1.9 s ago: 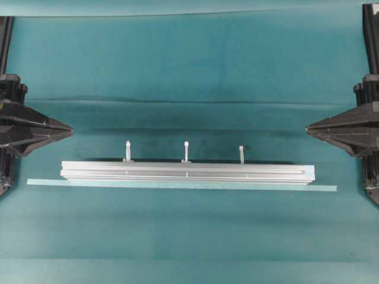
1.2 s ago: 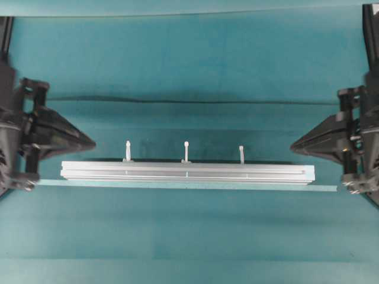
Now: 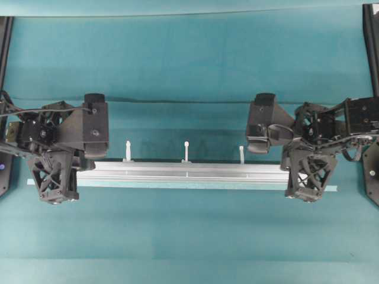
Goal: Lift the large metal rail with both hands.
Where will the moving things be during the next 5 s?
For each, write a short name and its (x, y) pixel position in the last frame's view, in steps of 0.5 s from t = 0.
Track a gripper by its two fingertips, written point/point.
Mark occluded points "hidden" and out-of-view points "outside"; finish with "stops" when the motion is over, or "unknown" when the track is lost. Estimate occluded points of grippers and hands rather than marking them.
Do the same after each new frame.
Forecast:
long aluminium rail: (188, 172) (188, 172) (188, 172) (188, 172) (188, 172) (188, 172) (188, 172) (188, 172) (190, 170) (190, 163) (193, 153)
left gripper: (94, 167)/(94, 164) (96, 171)/(96, 166) (100, 188)/(100, 153) (112, 187)/(112, 155) (117, 188)/(117, 157) (117, 190)/(117, 159) (120, 186)/(120, 164) (121, 181)/(121, 166) (122, 179)/(122, 164) (120, 174)/(120, 158) (113, 164)/(113, 146)
right gripper: (281, 169)/(281, 165) (273, 176)/(273, 169) (272, 189)/(273, 155) (267, 195)/(269, 162) (261, 198)/(263, 166) (259, 191)/(260, 161) (260, 187)/(260, 164) (260, 184)/(261, 168) (263, 181)/(263, 166) (269, 174)/(269, 158) (279, 165)/(279, 147)

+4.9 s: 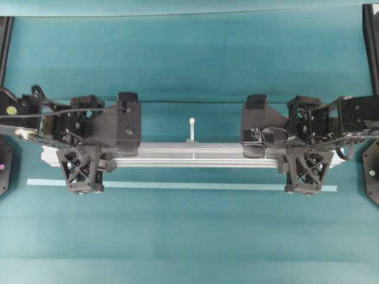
long aluminium rail: (193, 154) (193, 148) (197, 133) (194, 120) (194, 117) (195, 117) (194, 132) (191, 145) (189, 155) (186, 161) (184, 165)
left gripper: (115, 166)/(115, 147) (109, 158)/(109, 139) (105, 142)/(105, 120) (97, 129)/(97, 104) (102, 126)/(102, 100) (106, 125)/(106, 99) (116, 139)/(116, 117) (123, 153)/(123, 134) (127, 164)/(127, 148) (128, 170)/(128, 154) (129, 174)/(129, 158)
right gripper: (278, 167)/(278, 149) (283, 161)/(283, 142) (297, 146)/(297, 124) (304, 137)/(305, 111) (308, 136)/(309, 108) (307, 138)/(308, 109) (293, 147)/(294, 124) (277, 157)/(278, 137) (263, 166)/(263, 149) (255, 171)/(255, 155) (251, 174)/(252, 159)

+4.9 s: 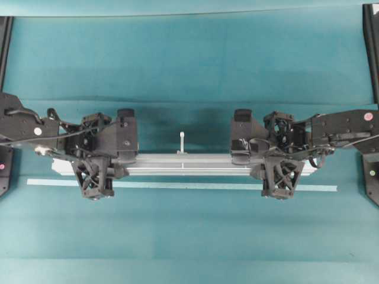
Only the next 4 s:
long aluminium rail: (184, 164) (186, 168) (187, 171) stops
left gripper: (128, 173)/(128, 157) (131, 176)/(131, 161) (133, 179)/(133, 165) (133, 180)/(133, 166) (133, 180)/(133, 166) (133, 180)/(133, 166) (133, 180)/(133, 166) (132, 181)/(132, 165) (125, 185)/(125, 161)
right gripper: (250, 173)/(251, 157) (252, 177)/(253, 162) (253, 180)/(254, 166) stops

